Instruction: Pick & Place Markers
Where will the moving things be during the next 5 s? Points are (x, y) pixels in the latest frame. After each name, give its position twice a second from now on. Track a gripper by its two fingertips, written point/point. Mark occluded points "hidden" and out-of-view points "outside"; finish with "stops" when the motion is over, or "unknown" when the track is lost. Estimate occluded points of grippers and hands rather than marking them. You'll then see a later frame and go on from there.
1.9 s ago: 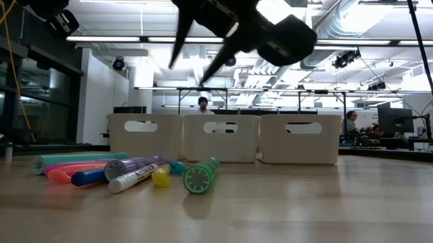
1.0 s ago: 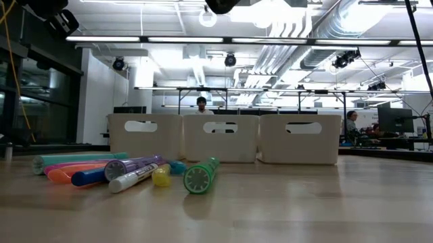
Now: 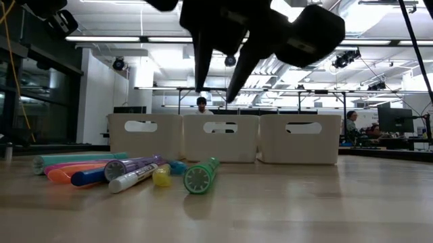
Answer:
green marker: (202, 174) (202, 174) (196, 175) (245, 176) (262, 175) (265, 176) (266, 177) (266, 177) (269, 177) (273, 176) (283, 175)
robot's right gripper: (204, 88)/(225, 96) (198, 144)/(219, 152) (188, 165)/(208, 173) (260, 201)/(283, 203) (261, 199)/(278, 199) (240, 190)/(255, 190) (235, 188)/(249, 188) (236, 188)/(250, 187) (250, 194)/(264, 193) (265, 195)/(281, 194) (272, 195)/(278, 194)

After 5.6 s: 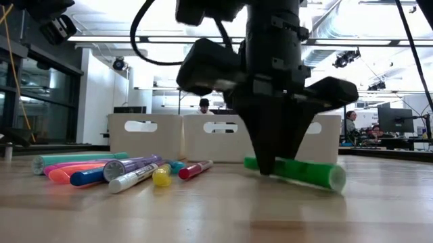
green marker: (296, 173) (289, 145) (283, 116) (278, 95) (283, 103) (290, 119) hidden hidden hidden hidden hidden
robot's right gripper: (273, 172)/(278, 172) (284, 103)/(289, 103) (283, 84)/(287, 84) (273, 97)/(276, 97) (279, 107)/(283, 106) (290, 128)/(294, 127) (289, 137)/(297, 136) (277, 115)/(291, 117) (247, 55)/(259, 64) (226, 11)/(237, 28) outside

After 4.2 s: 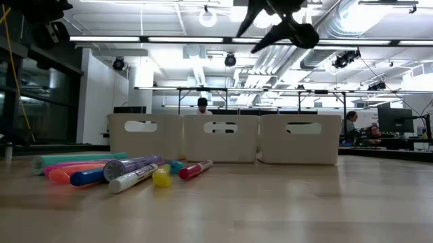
large mint-teal marker: (79, 162) (79, 162) (79, 162) (79, 162) (79, 162) (79, 162) (79, 162) (79, 162) (67, 163) (59, 162) (45, 162)
robot's left gripper: outside outside outside (49, 9)/outside (72, 86)/(73, 79) (68, 135)/(76, 130) (86, 136)/(94, 134) (88, 137)/(103, 132) (79, 154)/(95, 153) (56, 157)/(74, 156) (31, 166)/(51, 168)
robot's right gripper: (239, 39)/(250, 52) outside/(234, 15) outside/(180, 12) (205, 18)/(221, 33) (307, 49)/(323, 50) (357, 63)/(368, 66) (381, 79)/(390, 84) (379, 77)/(387, 82) (378, 76)/(386, 82) (378, 76)/(385, 81) (375, 76)/(382, 81)

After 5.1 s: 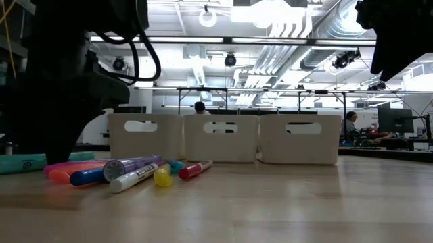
large mint-teal marker: (42, 162) (40, 162) (40, 159) (88, 116) (160, 59) hidden hidden hidden hidden (260, 5) (282, 63)
robot's left gripper: (25, 168)/(45, 170) (17, 176)/(33, 178) (14, 176)/(17, 177) (63, 129)/(65, 127) (205, 23)/(209, 17) outside outside outside outside outside (186, 23)/(193, 17)
robot's right gripper: (375, 76)/(383, 81) (377, 76)/(384, 81) (377, 75)/(384, 81) (365, 68)/(370, 75) (314, 14)/(316, 30) outside outside outside outside outside (272, 58)/(273, 61)

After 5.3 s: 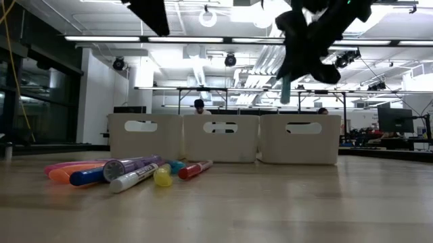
beige plastic bin: (146, 138) (146, 138) (145, 138) (141, 137) (138, 137) (135, 136) stops
robot's left gripper: (163, 28)/(168, 27) (143, 42)/(146, 43) (144, 58)/(145, 57) (149, 55)/(149, 51) (125, 94)/(132, 90) (102, 121)/(115, 118) (144, 93)/(156, 90) (155, 78)/(167, 74) (149, 66)/(162, 60) (109, 49)/(128, 41) (96, 110)/(116, 109)
robot's right gripper: (277, 80)/(279, 83) (279, 121)/(281, 123) (274, 120)/(282, 125) (279, 70)/(286, 76) (290, 37)/(295, 44) (304, 18)/(306, 28) (313, 10)/(313, 20) (316, 9)/(315, 20) (317, 11)/(317, 21) (329, 16)/(327, 27) (330, 15)/(329, 26)

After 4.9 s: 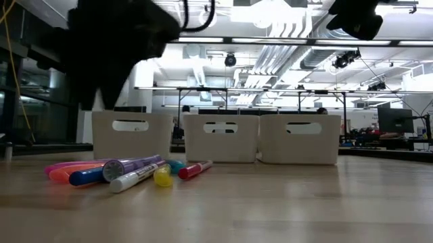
red marker: (195, 169) (195, 169) (220, 171) (251, 172) (298, 170) (339, 170) (373, 169) (392, 167) (400, 165) (405, 163) (406, 162)
dark purple marker: (87, 165) (87, 165) (86, 166) (85, 167) (86, 167) (87, 166) (89, 147) (120, 104) (144, 91) (144, 107) (139, 122)
orange marker: (84, 171) (84, 171) (91, 172) (97, 173) stops
blue marker: (101, 173) (101, 173) (108, 174) (112, 175) stops
large lavender marker: (132, 167) (132, 167) (141, 167) (147, 167) stops
white marker: (135, 177) (135, 177) (142, 178) (147, 178) stops
small turquoise marker: (173, 167) (173, 167) (190, 167) (204, 167) stops
robot's left gripper: (91, 99)/(111, 96) (90, 129)/(108, 132) (82, 155)/(100, 158) (76, 167)/(95, 169) (78, 171)/(89, 172) (64, 187)/(68, 188) (84, 146)/(88, 146) (122, 97)/(125, 95) (151, 84)/(154, 83) (145, 99)/(148, 98) (145, 127)/(150, 127)
robot's right gripper: (330, 15)/(328, 26) (332, 16)/(330, 27) (332, 16)/(330, 27) (333, 18)/(331, 29) (333, 18)/(331, 29) (337, 16)/(334, 28) (338, 15)/(336, 26) (338, 15)/(335, 26) (335, 16)/(333, 27) (339, 28)/(339, 38) (351, 45)/(352, 53)

